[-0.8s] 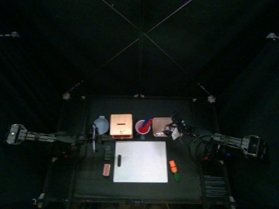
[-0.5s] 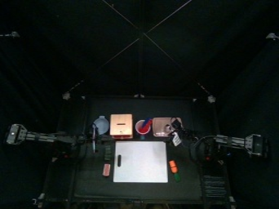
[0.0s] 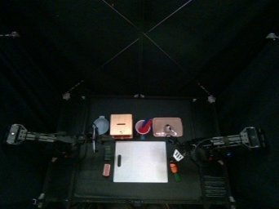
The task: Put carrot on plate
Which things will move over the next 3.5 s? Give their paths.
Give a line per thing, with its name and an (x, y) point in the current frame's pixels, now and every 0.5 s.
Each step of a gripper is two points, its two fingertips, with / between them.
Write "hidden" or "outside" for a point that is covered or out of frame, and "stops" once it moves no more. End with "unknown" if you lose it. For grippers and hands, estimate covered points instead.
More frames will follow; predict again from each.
orange toy carrot with green top: (174, 170) (174, 170) (174, 170) (174, 170) (174, 170) (174, 162) (175, 149) (176, 130)
right gripper: (176, 159)/(170, 160) (174, 161)/(170, 165) (172, 156)/(170, 159) (171, 161)/(171, 165) (169, 165)/(172, 167) (172, 157)/(172, 159) (175, 145)/(172, 147) (178, 127)/(175, 126)

